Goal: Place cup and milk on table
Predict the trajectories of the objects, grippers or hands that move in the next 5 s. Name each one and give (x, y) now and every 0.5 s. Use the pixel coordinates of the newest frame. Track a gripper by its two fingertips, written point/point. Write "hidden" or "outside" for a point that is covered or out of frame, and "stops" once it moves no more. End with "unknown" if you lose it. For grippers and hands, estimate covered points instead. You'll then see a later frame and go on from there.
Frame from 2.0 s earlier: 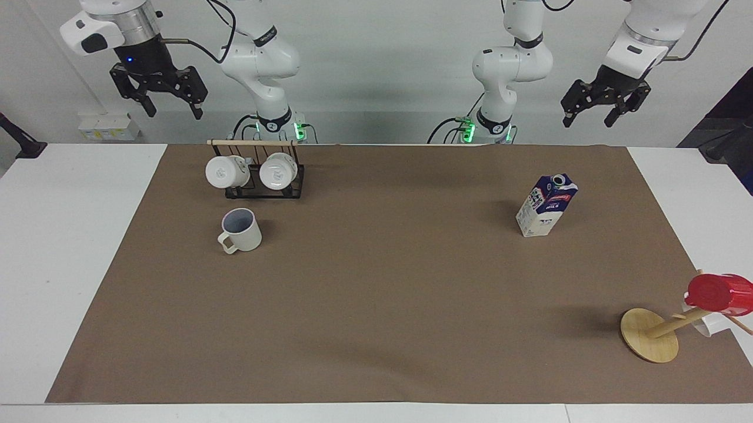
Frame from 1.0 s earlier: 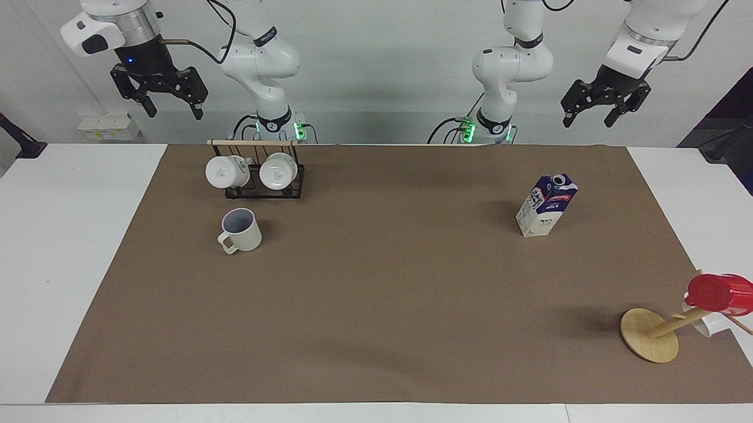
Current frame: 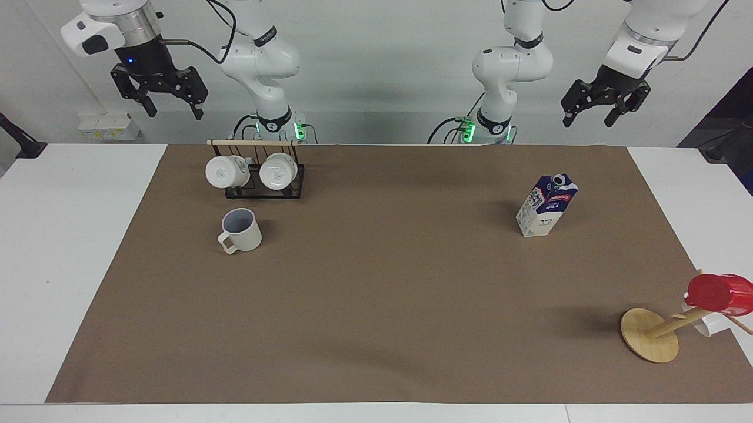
robot's left gripper: (569, 124)/(607, 124) (569, 124)/(607, 124) (569, 124)/(607, 124) (569, 124)/(607, 124) (569, 124)/(607, 124) (569, 124)/(607, 124) (569, 125)/(607, 124) (560, 145)/(596, 144) (553, 165)/(587, 164) (550, 175)/(583, 175) (544, 183)/(577, 182)
robot's right gripper: (154, 114)/(198, 117) (154, 114)/(197, 117) (154, 113)/(197, 115) (154, 116)/(197, 118) (185, 160)/(227, 160) (209, 204)/(247, 204) (230, 221)/(265, 219) (236, 227)/(268, 226) (242, 231)/(266, 229) (251, 234)/(253, 234) (254, 236)/(256, 236)

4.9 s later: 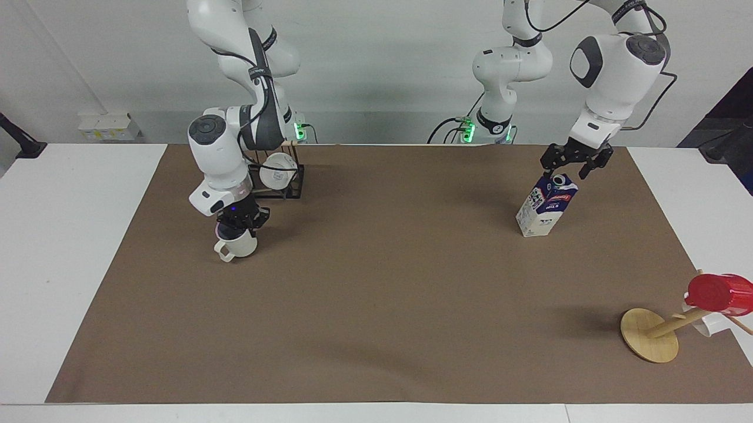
white mug with dark interior: (237, 240) (249, 234) (299, 228) (343, 223) (359, 223) (371, 229) (376, 232) stops
blue and white milk carton: (546, 206) (546, 206) (546, 206) (547, 206) (548, 206) (551, 203) (552, 201) (528, 196) (482, 191) (460, 195) (451, 208)
robot's left gripper: (544, 183)/(577, 182) (543, 183)/(575, 183) (543, 185)/(567, 185) (547, 186)/(565, 186) (553, 184)/(571, 183) (554, 182)/(572, 181) (554, 181)/(571, 180) (532, 175)/(548, 173) (481, 167)/(498, 164) (453, 178)/(470, 176) (448, 191)/(465, 188)
robot's right gripper: (250, 238)/(252, 238) (280, 230)/(281, 231) (326, 227)/(328, 227) (361, 223)/(363, 224) (385, 230)/(387, 230) (389, 234)/(391, 235) (382, 234)/(396, 238) (363, 225)/(397, 232) (288, 200)/(327, 203) (209, 172)/(251, 174) (168, 149)/(212, 151)

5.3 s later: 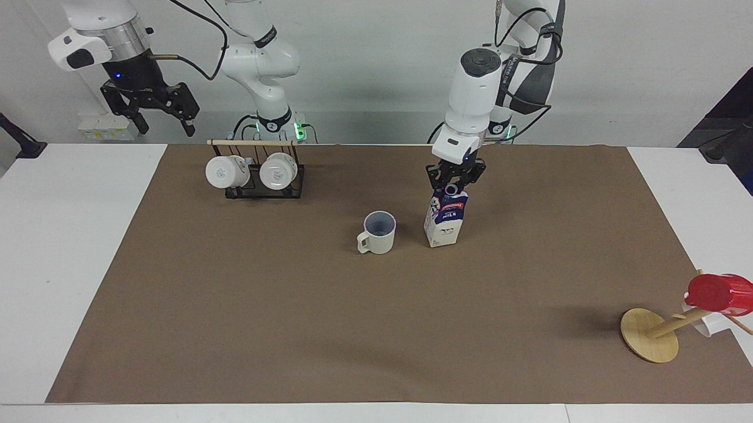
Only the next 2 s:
robot's left gripper: (442, 196)/(458, 194) (436, 199)/(457, 196) (431, 197)/(465, 192) (485, 166)/(523, 161) (552, 144)/(593, 141)

